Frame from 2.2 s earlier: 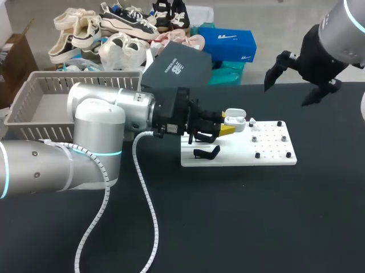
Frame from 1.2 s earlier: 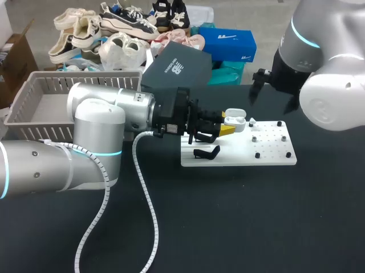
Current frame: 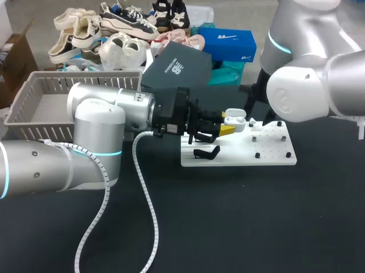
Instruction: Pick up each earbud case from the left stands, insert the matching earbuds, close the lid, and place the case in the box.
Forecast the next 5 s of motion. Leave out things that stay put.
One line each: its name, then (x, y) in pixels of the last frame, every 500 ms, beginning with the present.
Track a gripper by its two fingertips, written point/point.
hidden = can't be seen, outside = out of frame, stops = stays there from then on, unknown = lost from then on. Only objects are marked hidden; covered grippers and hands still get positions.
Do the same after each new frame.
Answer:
white earbud: (252, 122) (252, 122) (252, 122) (252, 122) (253, 121) (253, 121) (260, 109) (272, 92) (264, 93) (251, 98) (237, 104)
robot's right gripper: (250, 119)/(264, 124) (249, 120)/(262, 124) (249, 121)/(260, 125) (250, 121)/(258, 124) (251, 122)/(258, 125) (252, 122)/(257, 124) (261, 107)/(266, 109) (275, 89)/(280, 91) (252, 100)/(258, 100) (236, 107)/(242, 106) (235, 105)/(241, 105)

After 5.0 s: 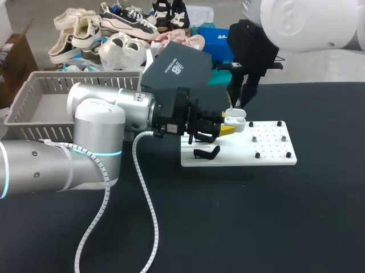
white earbud: (237, 104) (236, 110) (234, 112) (232, 113) (233, 114) (233, 114) (232, 114) (232, 115) (230, 119) stops
robot's right gripper: (235, 105)/(241, 105) (233, 113)/(239, 112) (233, 114)/(238, 113) (230, 115)/(236, 114) (231, 115)/(237, 114) (231, 116)/(236, 115) (230, 116)/(235, 115) (230, 118)/(236, 117) (225, 118)/(241, 116) (226, 106)/(256, 103) (239, 104)/(274, 103)

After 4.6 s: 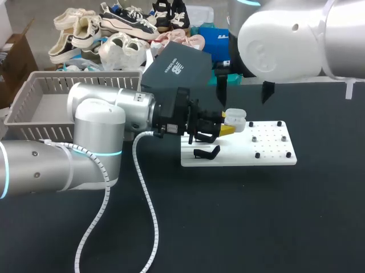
white earbud case: (235, 121) (235, 121) (235, 121) (235, 122) (231, 121) (212, 112) (186, 113) (164, 109) (135, 106) (116, 110) (111, 113)
robot's left gripper: (235, 122)/(234, 129) (235, 122)/(234, 129) (235, 122)/(234, 130) (235, 122)/(234, 130) (234, 122)/(234, 129) (213, 110)/(214, 117) (182, 115)/(185, 121) (160, 110)/(165, 115) (130, 106)/(138, 110) (104, 106)/(112, 109) (101, 93)/(118, 103)
robot's right gripper: (227, 104)/(263, 101) (239, 105)/(275, 103) (238, 108)/(274, 106) (240, 109)/(276, 108) (246, 105)/(282, 103) (257, 112)/(293, 110) (261, 113)/(296, 111) stops

